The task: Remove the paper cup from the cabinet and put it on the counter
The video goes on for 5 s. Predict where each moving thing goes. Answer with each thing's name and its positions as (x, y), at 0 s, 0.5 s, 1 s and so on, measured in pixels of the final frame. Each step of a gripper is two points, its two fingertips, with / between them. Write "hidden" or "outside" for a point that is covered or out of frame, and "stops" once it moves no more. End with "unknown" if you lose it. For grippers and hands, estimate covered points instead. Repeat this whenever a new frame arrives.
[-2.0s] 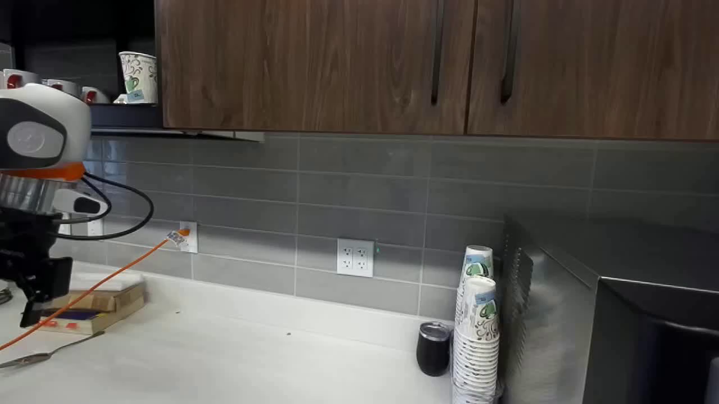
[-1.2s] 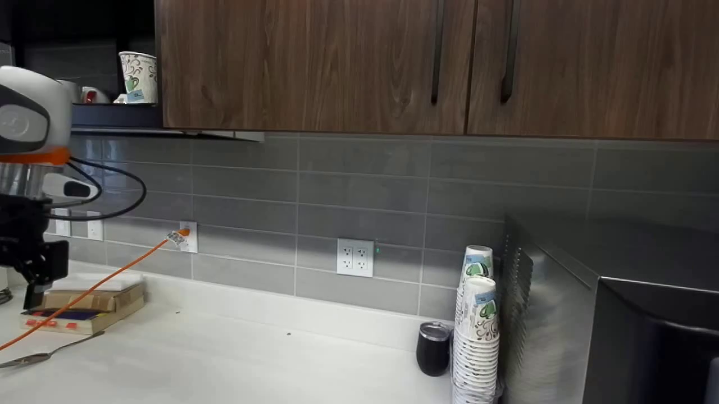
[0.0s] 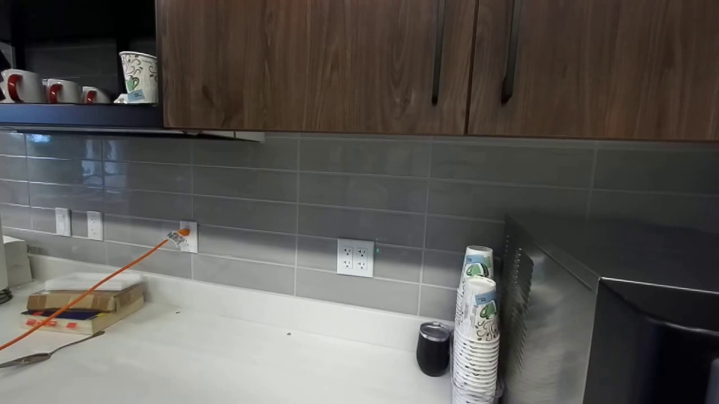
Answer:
patterned white paper cup: (139, 79) (139, 79) (139, 79) (142, 78) (141, 78) (140, 79) (140, 79) (140, 79) (137, 78) (136, 73) (108, 48)
black robot gripper: outside outside (43, 40)/(101, 30) (81, 54)/(127, 48) (79, 40)/(125, 31) (83, 42)/(126, 29) (97, 61)/(135, 42) (111, 75)/(139, 55) (119, 74)/(129, 66) (117, 65)/(122, 62) (85, 36)/(90, 33)

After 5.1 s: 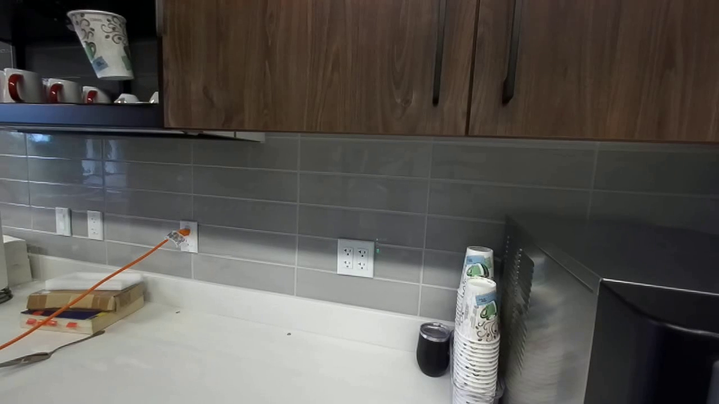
patterned white paper cup: (104, 45) (60, 55) (61, 101) (84, 171) (107, 227) (130, 265) (144, 301) (153, 329) (157, 347) (155, 359) (160, 364)
black robot gripper: (81, 31)/(85, 29) (32, 36)/(37, 34) (33, 85)/(37, 83) (61, 157)/(66, 154) (86, 214)/(91, 212) (114, 252)/(119, 250) (131, 287)/(136, 285) (141, 314)/(146, 311) (145, 331)/(149, 329) (143, 344)/(147, 341) (147, 348)/(152, 346)

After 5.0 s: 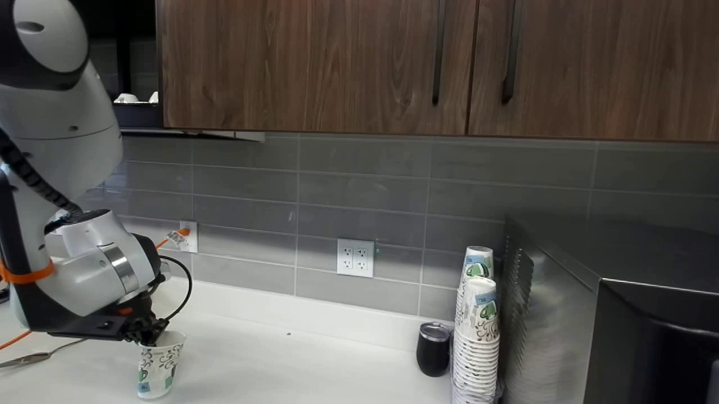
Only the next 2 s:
black robot gripper: (147, 348)/(152, 346) (148, 351)/(161, 350) (130, 349)/(164, 349) (127, 340)/(164, 343) (124, 332)/(160, 338)

